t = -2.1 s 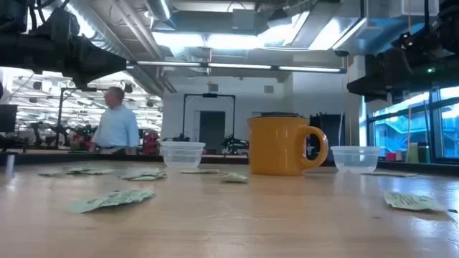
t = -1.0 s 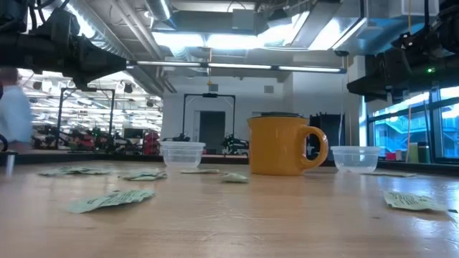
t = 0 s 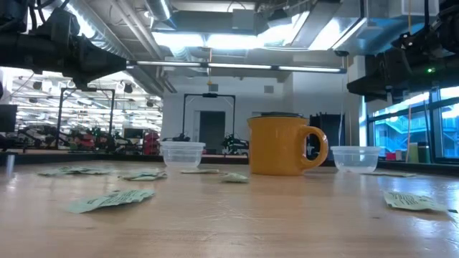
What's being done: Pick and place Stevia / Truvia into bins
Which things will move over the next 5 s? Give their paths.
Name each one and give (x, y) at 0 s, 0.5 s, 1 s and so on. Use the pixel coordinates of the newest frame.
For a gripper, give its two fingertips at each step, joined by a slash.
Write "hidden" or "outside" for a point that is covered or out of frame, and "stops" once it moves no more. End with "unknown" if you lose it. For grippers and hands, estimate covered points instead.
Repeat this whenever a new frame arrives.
robot's left gripper: (126, 67)/(126, 63) (126, 67)/(126, 63) (126, 67)/(126, 63) (126, 67)/(126, 63) (126, 67)/(126, 63) (126, 67)/(126, 63) (126, 67)/(126, 63) (128, 73)/(127, 69) (129, 85)/(129, 82) stops
robot's right gripper: (346, 87)/(349, 91) (346, 87)/(349, 91) (346, 87)/(349, 91) (346, 87)/(349, 90) (346, 87)/(349, 91) (346, 87)/(349, 91) (346, 87)/(349, 91) (346, 87)/(349, 91) (346, 85)/(348, 89) (345, 78)/(346, 83) (368, 123)/(371, 126)

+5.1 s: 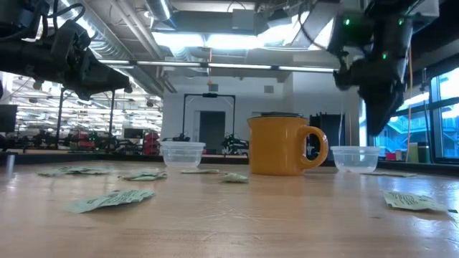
green sweetener packet: (379, 173) (379, 173) (379, 173) (378, 170) (373, 157) (362, 128) (357, 128) (357, 145) (357, 158) (357, 168) (357, 168)
robot's right gripper: (372, 135)/(375, 136) (367, 163)/(370, 161) (371, 174)/(373, 173) (376, 178)/(377, 177) (375, 173)/(375, 172) (353, 124)/(353, 124) (354, 128)/(354, 128) (356, 147)/(357, 147) (354, 150)/(355, 150) (369, 135)/(373, 133) (400, 140)/(402, 140)

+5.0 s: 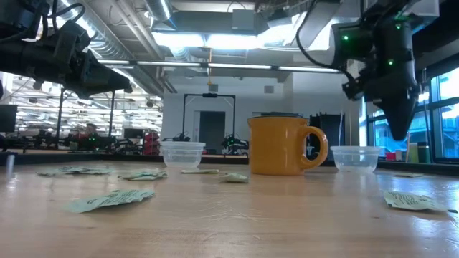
green sweetener packet: (408, 175) (407, 175) (405, 175) (404, 174) (394, 174) (388, 173) (388, 173) (388, 173) (387, 173) (387, 170) (349, 127)
robot's right gripper: (400, 140)/(402, 140) (404, 173)/(407, 172) (400, 175)/(404, 173) (408, 179)/(409, 178) (387, 154)/(387, 154) (380, 135)/(381, 135) (380, 156)/(383, 152) (389, 166)/(391, 163) (395, 179)/(398, 176) (392, 175)/(392, 175) (341, 123)/(341, 123)

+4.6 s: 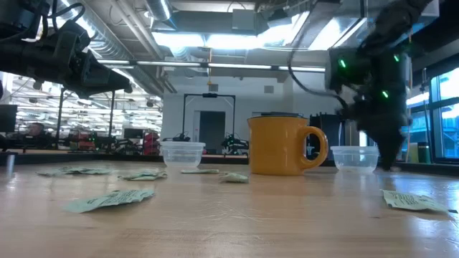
green sweetener packet: (387, 169) (340, 116) (345, 133) (350, 150) (352, 163) (351, 166) stops
robot's right gripper: (387, 169)/(388, 169) (338, 115)/(338, 115) (347, 125)/(347, 125) (352, 145)/(352, 145) (356, 145)/(359, 144) (402, 122)/(405, 124) (453, 134)/(456, 136) outside outside (430, 139)/(430, 139) (370, 109)/(370, 109)

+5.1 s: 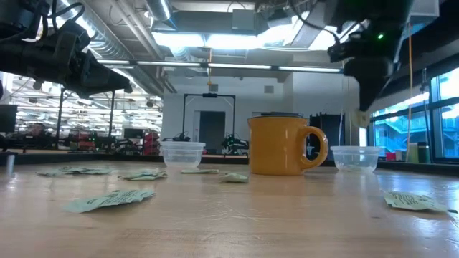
green sweetener packet: (361, 117) (358, 131) (355, 141) (354, 144) (356, 148) (358, 153) (362, 156) stops
robot's right gripper: (364, 110)/(364, 110) (354, 123)/(354, 123) (361, 141)/(361, 141) (356, 141)/(357, 140) (356, 142)/(357, 142) (355, 143)/(359, 141) (345, 110)/(344, 115) (431, 130)/(417, 135) outside outside outside

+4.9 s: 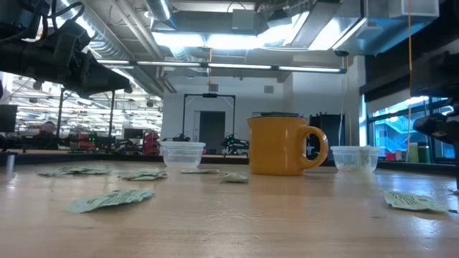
green sweetener packet: (458, 192) (439, 150) (364, 74) (355, 108) (351, 139) (355, 154) (357, 159) stops
robot's left gripper: (129, 86)/(129, 83) (129, 86)/(129, 83) (129, 87)/(129, 85) (129, 88)/(129, 85) (129, 88)/(129, 85) (129, 88)/(129, 85) (130, 83)/(130, 80) (132, 67)/(130, 62) (143, 89)/(141, 88) (101, 142)/(97, 141) (75, 164)/(70, 164)
robot's right gripper: outside (428, 139)/(427, 139) (368, 67)/(368, 67) (351, 94)/(351, 94) (354, 133)/(354, 133) (360, 147)/(360, 147) (351, 141)/(356, 139) (326, 105)/(328, 106) stops

